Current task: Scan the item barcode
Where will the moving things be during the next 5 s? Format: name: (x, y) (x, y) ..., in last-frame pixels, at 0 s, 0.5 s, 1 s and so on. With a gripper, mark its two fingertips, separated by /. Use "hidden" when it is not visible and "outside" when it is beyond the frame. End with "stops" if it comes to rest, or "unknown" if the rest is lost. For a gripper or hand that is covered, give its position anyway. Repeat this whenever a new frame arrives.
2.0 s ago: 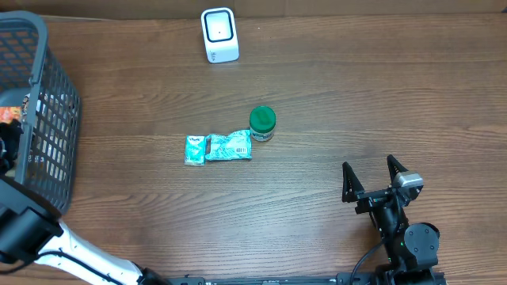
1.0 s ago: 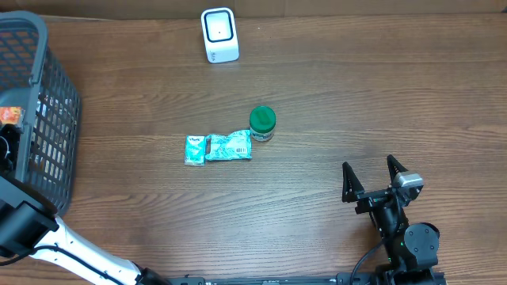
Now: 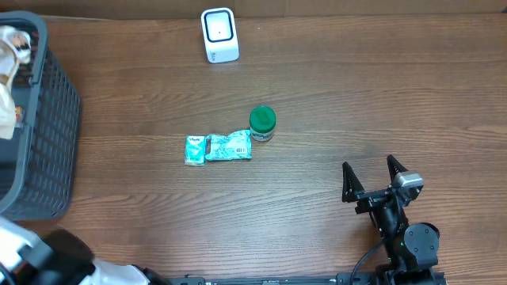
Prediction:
beige and brown snack pouch: (3, 79) (60, 52) (224, 85) (293, 115) (321, 140) (321, 149) stops
robot's left gripper: outside (35, 69)/(38, 67) (191, 89)/(193, 89) (274, 114)/(275, 114) (292, 129)/(305, 125) (288, 126)/(306, 123) (189, 46)/(220, 42) outside outside/(14, 77) outside/(24, 89) outside/(7, 108)

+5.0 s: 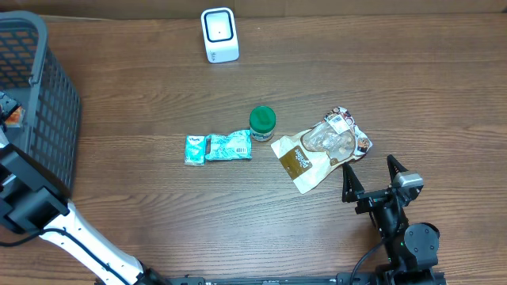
small orange tissue pack: (10, 116) hidden hidden hidden (12, 115) (12, 115) hidden (16, 109) (110, 105) (171, 122) (177, 133)
robot's left gripper: outside/(6, 108) outside/(18, 116) (18, 129)/(18, 129) (23, 126)/(26, 123) outside/(6, 93) (2, 122)/(23, 105) (15, 119)/(16, 118) outside (88, 65)/(90, 64) (172, 119)/(174, 119) (178, 130)/(180, 130)

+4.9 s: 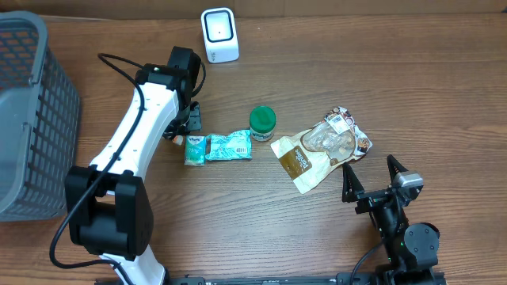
small orange tissue pack: (176, 135) (181, 125) (184, 125) (188, 125) stops
robot's left gripper: (177, 131)/(179, 131) (183, 118)/(184, 118) (181, 126)/(193, 121) (165, 134)/(200, 123) (88, 96)/(140, 85) (31, 124)/(80, 101) (37, 127)/(84, 103) stops

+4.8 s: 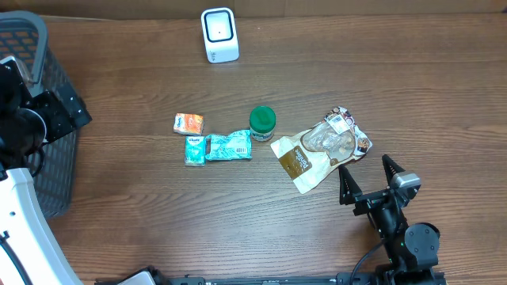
beige and brown snack pouch: (321, 149) (321, 149) (321, 149) (319, 148) (317, 148) (313, 146) (303, 143) (291, 141) (290, 146) (287, 145) (283, 142)
robot's right gripper: (343, 166)/(382, 157) (353, 155)/(395, 149) (321, 146)/(355, 144) (330, 147)/(355, 163) (339, 150)/(359, 171) (326, 132)/(348, 143) (320, 121)/(341, 128) (299, 117)/(322, 120) (314, 133)/(337, 145) (283, 134)/(301, 141) (284, 140)/(288, 142)

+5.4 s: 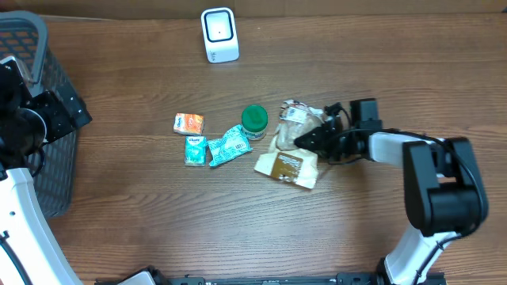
beige and brown snack pouch: (294, 144) (288, 145) (281, 146) (282, 110) (287, 48) (268, 14) (249, 21) (242, 30) (241, 24) (312, 37) (376, 56)
robot's right gripper: (300, 144)/(301, 145) (316, 126)/(318, 127) (282, 142)/(284, 141) (280, 137)/(282, 136) (288, 37)/(291, 36) (266, 5)/(268, 4) (254, 21)/(254, 20) (246, 27)/(246, 26) (246, 23)/(246, 23) (323, 1)/(324, 1) (392, 51)/(392, 51)

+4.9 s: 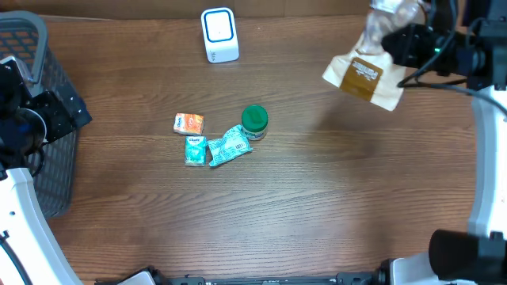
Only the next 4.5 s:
beige and brown snack pouch: (377, 49) (369, 84) (382, 108) (379, 120) stops
green-lidded jar: (254, 122) (254, 122) (254, 122) (254, 122) (254, 122) (254, 122) (254, 122) (254, 122) (258, 122) (267, 133)
robot's right gripper: (388, 44)/(388, 44) (374, 84)/(374, 84) (389, 106)/(390, 106) (376, 109)/(392, 125) (377, 93)/(409, 111) (285, 80)/(318, 79) (237, 109)/(271, 97) (241, 116)/(273, 102) (248, 117)/(266, 108) (255, 129)/(276, 119)

